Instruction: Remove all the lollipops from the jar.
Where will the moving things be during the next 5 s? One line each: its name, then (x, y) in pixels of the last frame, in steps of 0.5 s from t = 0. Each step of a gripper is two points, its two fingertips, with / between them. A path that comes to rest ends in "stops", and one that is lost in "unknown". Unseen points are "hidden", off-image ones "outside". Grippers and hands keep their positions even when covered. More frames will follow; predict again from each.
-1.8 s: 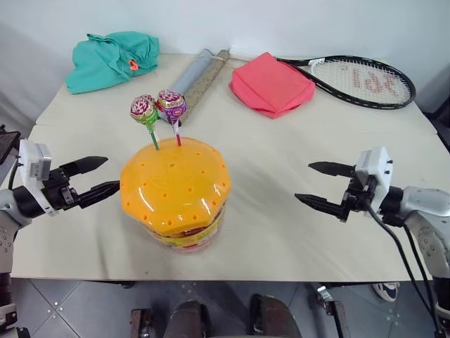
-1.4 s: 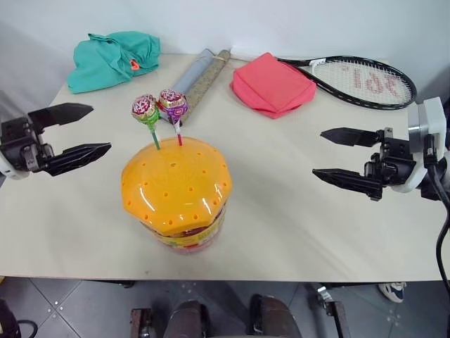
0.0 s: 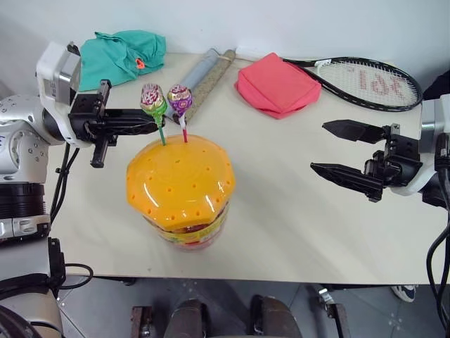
white lollipop: (155, 107) (113, 108) (91, 152) (88, 176) (86, 186) (86, 186) (86, 186) (85, 187) (85, 187) (85, 187) (81, 188)
green lollipop: (155, 115) (150, 115) (155, 115) (155, 115) (153, 115) (153, 115) (148, 87) (96, 47) (52, 89) (52, 155) (46, 196)
left gripper: (161, 118)/(159, 127) (118, 120)/(116, 126) (94, 142)/(98, 148) (84, 122)/(103, 136) (115, 112)/(125, 145) (157, 117)/(154, 151) (164, 97)/(163, 111) (109, 57)/(109, 63) (59, 85)/(59, 89) (54, 130)/(56, 134) (70, 117)/(81, 129)
right gripper: (322, 126)/(310, 165) (316, 123)/(307, 163) (308, 121)/(301, 160) (309, 118)/(301, 156) (316, 116)/(306, 154) (321, 118)/(311, 156) (327, 118)/(314, 157) (324, 126)/(318, 169) (316, 135)/(318, 179) (311, 130)/(312, 172) (304, 115)/(303, 157)

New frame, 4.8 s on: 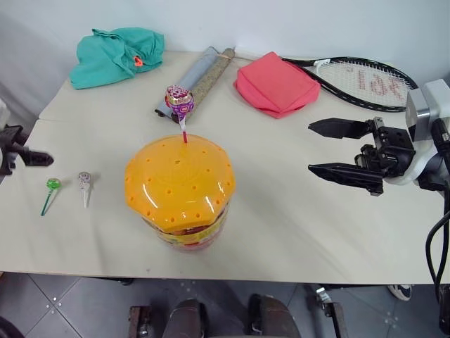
white lollipop: (85, 187) (76, 191) (70, 195) (70, 196) (67, 198) (67, 198) (68, 197) (69, 196) (72, 194) (69, 196) (63, 199)
green lollipop: (51, 194) (38, 199) (31, 204) (30, 205) (26, 208) (26, 208) (27, 207) (29, 206) (32, 203) (29, 206) (22, 211)
purple lollipop: (181, 111) (167, 113) (160, 115) (158, 115) (154, 116) (186, 97) (241, 66) (319, 163) (327, 193) (325, 193) (321, 190)
red lollipop: (176, 106) (164, 107) (156, 109) (155, 109) (150, 110) (151, 110) (153, 110) (154, 109) (158, 108) (154, 109) (146, 111)
left gripper: (51, 157)/(53, 161) (93, 85)/(109, 109) (111, 120)/(109, 159) (108, 132)/(105, 177) (100, 129)/(100, 175) (99, 126)/(99, 172) (99, 123)/(96, 167) (89, 129)/(83, 173) (89, 126)/(80, 170) (77, 138)/(71, 182) (58, 159)/(55, 201)
right gripper: (308, 127)/(308, 167) (285, 105)/(283, 149) (216, 111)/(218, 155) (172, 117)/(178, 161) (147, 124)/(153, 155) (173, 106)/(175, 123) (226, 75)/(225, 85) (312, 162)/(310, 166) (328, 171)/(316, 184) (282, 135)/(271, 159) (197, 96)/(199, 126)

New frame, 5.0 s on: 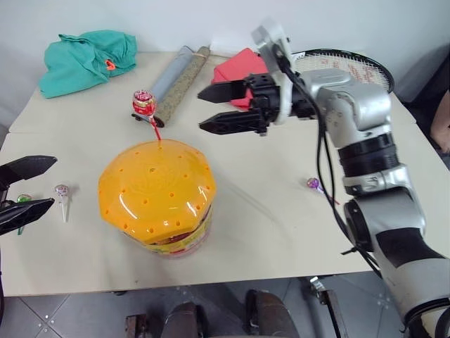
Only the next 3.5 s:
white lollipop: (63, 199) (55, 204) (60, 202) (62, 200) (66, 198) (68, 197) stops
green lollipop: (22, 211) (13, 216) (18, 213) (22, 211) (27, 208) (30, 206) stops
red lollipop: (146, 111) (136, 113) (155, 82) (264, 40) (382, 155) (396, 196) (390, 196) (388, 196)
left gripper: (58, 159)/(55, 201) (49, 163)/(51, 206) (58, 149)/(58, 194) (76, 128)/(70, 173) (84, 116)/(75, 159) (103, 119)/(95, 157) (101, 117)/(105, 145) (96, 135)/(112, 153)
right gripper: (197, 96)/(199, 126) (128, 113)/(128, 145) (122, 88)/(120, 94) (236, 34)/(234, 40) (366, 154)/(363, 157) (381, 187)/(375, 191) (371, 158)/(353, 172) (345, 162)/(327, 186)

